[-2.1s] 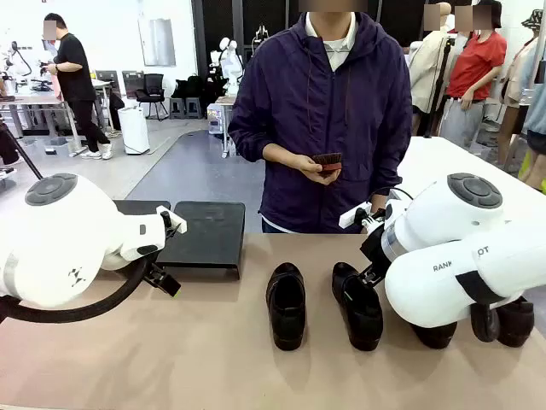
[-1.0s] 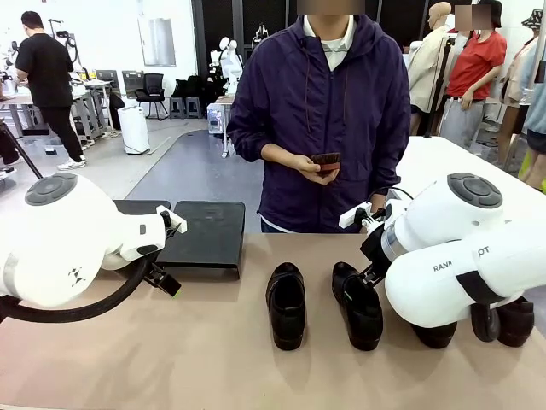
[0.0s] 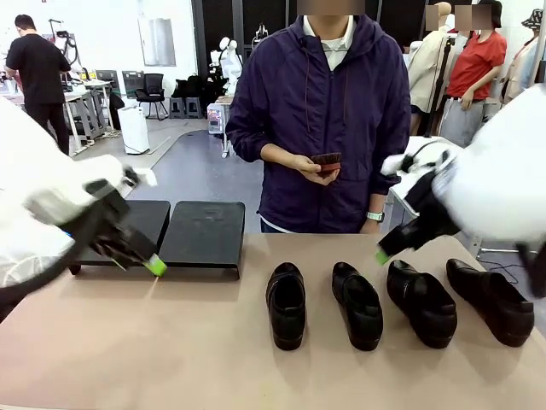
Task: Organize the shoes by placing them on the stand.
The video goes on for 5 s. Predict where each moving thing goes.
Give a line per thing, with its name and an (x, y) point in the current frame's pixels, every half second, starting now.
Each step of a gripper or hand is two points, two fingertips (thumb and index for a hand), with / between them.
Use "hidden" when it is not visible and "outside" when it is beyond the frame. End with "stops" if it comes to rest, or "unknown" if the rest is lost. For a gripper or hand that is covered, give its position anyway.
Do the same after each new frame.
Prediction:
black leather shoe: (423, 304) (423, 304) (423, 304) (423, 304) (423, 304) (422, 303) (411, 284) (372, 206) (338, 173) (333, 172) (339, 172)
wooden shoe brush: (325, 162) (326, 163) (328, 165) (328, 167) (326, 168) (320, 169) (320, 168) (308, 166) (293, 166) (302, 149) (319, 138)
hand on the left: (321, 168)/(339, 171) (321, 169)/(340, 172) (322, 171)/(340, 173) (322, 173)/(341, 176) (318, 174)/(338, 176) (309, 175)/(331, 172) (310, 172)/(331, 171) (299, 171)/(320, 168) (284, 170)/(305, 165) (293, 152)/(308, 146) (311, 139)/(323, 132)
hand on the right: (362, 235)/(367, 243) (362, 236)/(367, 244) (362, 236)/(367, 244) (379, 235)/(386, 247) (427, 255)/(434, 274) (443, 301)/(460, 326) (432, 279)/(442, 306) (382, 190)/(395, 222) (347, 154)/(357, 187) (343, 154)/(352, 188) (348, 154)/(359, 188)
robot's left gripper: (162, 272)/(134, 266) (23, 205)/(0, 207) outside outside stops
robot's right gripper: (412, 248)/(380, 259) (539, 206)/(502, 203) outside outside outside outside outside/(537, 212) outside outside outside (505, 218)/(456, 214)

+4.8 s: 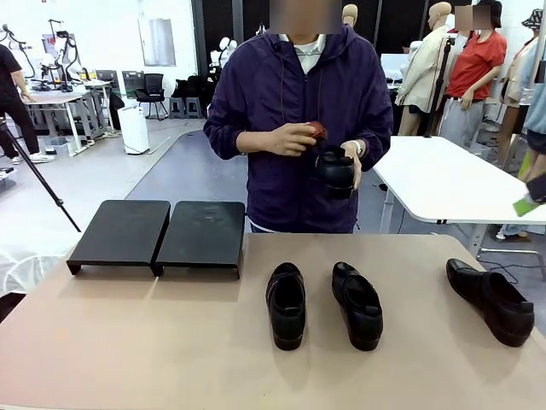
black leather shoe: (335, 172) (345, 173) (348, 173) (348, 171) (346, 171) (376, 192) (416, 266) (428, 300) (430, 307) stops
wooden shoe brush: (315, 134) (326, 143) (328, 143) (301, 142) (296, 142) (299, 148) (308, 157) (310, 164) (311, 164) (307, 159) (303, 152)
hand on the left: (307, 137)/(316, 129) (317, 143)/(334, 137) (320, 144)/(336, 138) (294, 144)/(313, 148) (289, 144)/(308, 151) (291, 150)/(311, 157) (299, 158)/(319, 166) (301, 165)/(322, 172) (302, 165)/(322, 173) (299, 160)/(319, 167) (296, 154)/(314, 161)
hand on the right: (345, 154)/(355, 188) (354, 155)/(365, 189) (358, 155)/(369, 190) (358, 153)/(369, 187) (357, 153)/(367, 186) (389, 176)/(398, 210) (441, 261)/(452, 295) (454, 299)/(464, 334) (457, 299)/(471, 330) (431, 271)/(443, 297) (397, 239)/(406, 259)
robot's right gripper: outside/(509, 210) (450, 225)/(402, 223) outside/(511, 218) outside (528, 234)/(487, 230) outside/(509, 227) outside outside outside outside (533, 212)/(487, 213)

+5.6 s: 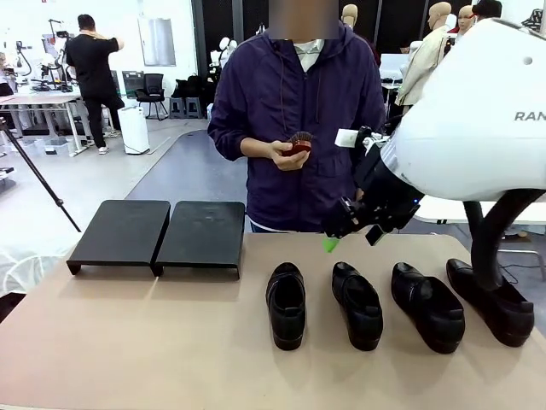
black leather shoe: (287, 306) (287, 306) (287, 306) (287, 306) (287, 306) (287, 306) (287, 306) (286, 305) (269, 308) (236, 318) (200, 332)
wooden shoe brush: (298, 143) (295, 141) (294, 143) (303, 144) (312, 145) (323, 145) (328, 143) (330, 143) hidden hidden hidden
hand on the left: (292, 146)/(309, 153) (289, 143)/(306, 149) (288, 145)/(306, 152) (297, 146)/(314, 153) (306, 147)/(322, 155) (317, 147)/(333, 155) (323, 145)/(338, 153) (325, 143)/(340, 153) (320, 145)/(336, 153) (313, 147)/(331, 156) (306, 150)/(325, 159)
hand on the right: (357, 200)/(362, 213) (356, 201)/(361, 214) outside outside outside outside outside outside (420, 219)/(437, 222) (444, 239)/(462, 247) (485, 272)/(504, 289)
robot's right gripper: (371, 242)/(328, 245) (370, 250)/(327, 253) (333, 283)/(291, 281) (325, 296)/(284, 292) (326, 302)/(287, 299) (320, 307)/(292, 305) (310, 307)/(302, 306) (304, 304)/(302, 304) (294, 297)/(292, 297) (241, 329)/(239, 329) (202, 340)/(200, 340)

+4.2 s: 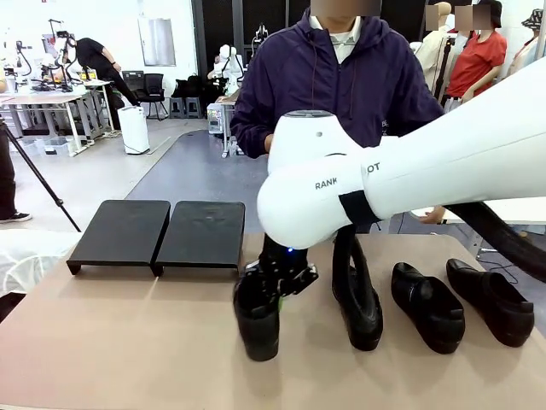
black leather shoe: (258, 310) (222, 324) (186, 338) (182, 329) stops
black leather shoe: (494, 302) (494, 302) (494, 302) (491, 287) hidden hidden hidden hidden (328, 160) (328, 160) (337, 163)
wooden shoe brush: hidden hidden (311, 151) (315, 153) (316, 151) (316, 150) hidden hidden (293, 143) (293, 142) (315, 137)
hand on the left: (317, 145)/(334, 154) (310, 148)/(329, 157) (303, 151)/(323, 161) (306, 153)/(325, 163) (307, 152)/(326, 161) (308, 151)/(326, 160) (301, 151)/(320, 158) (291, 150)/(309, 156) (286, 146)/(303, 153) (285, 144)/(304, 151) (307, 138)/(323, 137)
hand on the right: (420, 219)/(437, 222) (460, 252)/(479, 264) (501, 285)/(521, 306) (503, 273)/(519, 332) outside outside outside outside (334, 138)/(349, 169) (333, 138)/(347, 171) (343, 145)/(357, 176)
robot's right gripper: (273, 309)/(271, 309) (219, 333)/(217, 333) (198, 341)/(196, 341) (200, 328)/(198, 328) (199, 331)/(197, 331) (212, 333)/(189, 330) (233, 291)/(188, 284) (344, 287)/(292, 278) (509, 247)/(468, 225) outside/(534, 204) outside/(536, 213)

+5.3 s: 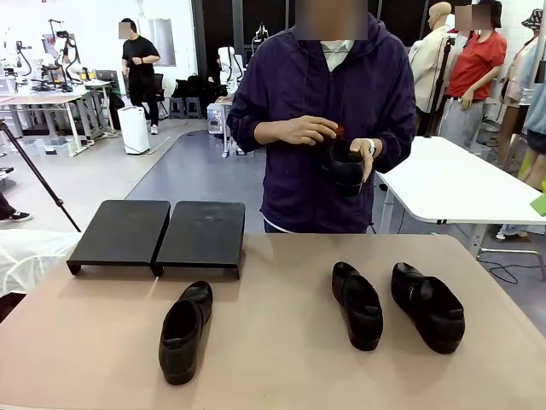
black leather shoe: (184, 332) (184, 332) (184, 332) (184, 332) (184, 332) (184, 332) (184, 332) (185, 332) (182, 332) (160, 330) (132, 322)
robot's left gripper: outside (68, 215)/(30, 231) (203, 282)/(159, 283) (218, 288)/(177, 288) (221, 296)/(180, 296) (227, 309)/(187, 311) (230, 323)/(191, 324) (220, 328)/(198, 328) (206, 329)/(204, 329) (202, 322)/(201, 322) (127, 313)/(125, 313)

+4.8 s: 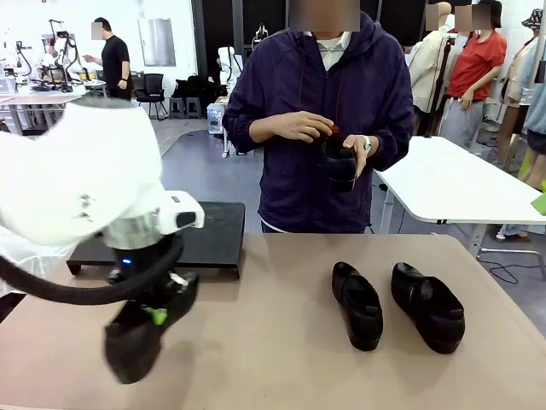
black leather shoe: (147, 329) (110, 312) (74, 296) (47, 264) (55, 217) (71, 194) (78, 201) (92, 204) (97, 209) (98, 216) (100, 220)
robot's left gripper: (169, 317)/(168, 316) (80, 282)/(79, 281) (60, 276)/(58, 276) (59, 270)/(57, 269) (59, 202)/(58, 202) (73, 190)/(72, 190) (85, 198)/(84, 198) (99, 202)/(98, 202) (100, 208)/(99, 208) (102, 216)/(101, 216) (104, 219)/(101, 218)

